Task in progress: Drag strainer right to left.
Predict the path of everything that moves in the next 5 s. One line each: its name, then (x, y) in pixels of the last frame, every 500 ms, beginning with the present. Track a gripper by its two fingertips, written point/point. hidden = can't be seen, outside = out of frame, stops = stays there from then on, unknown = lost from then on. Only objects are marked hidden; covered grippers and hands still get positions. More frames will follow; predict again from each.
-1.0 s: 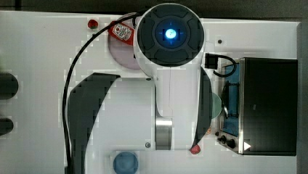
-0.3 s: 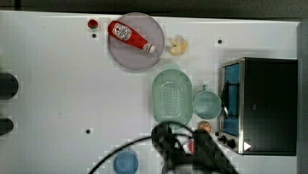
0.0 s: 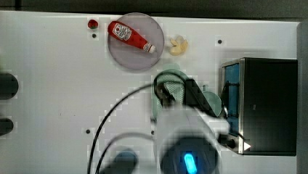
green oval strainer: (172, 99) (172, 99) (172, 99) (168, 99) (157, 101) (142, 102) (123, 106) (106, 104) (93, 103) (78, 101) (67, 105)
gripper: (180, 120)/(164, 93) (163, 126)/(158, 105) (160, 118)/(158, 99) (155, 115)/(153, 95) (143, 115)/(142, 96) (127, 117)/(127, 97) (107, 119)/(107, 100) (91, 118)/(92, 99) (80, 115)/(82, 96) (66, 113)/(67, 94) (55, 117)/(56, 98)

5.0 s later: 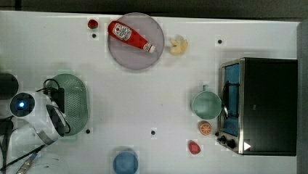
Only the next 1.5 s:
gripper: (56, 117)/(56, 98) (61, 119)/(61, 100) (78, 99)/(73, 75) (167, 95)/(154, 65)

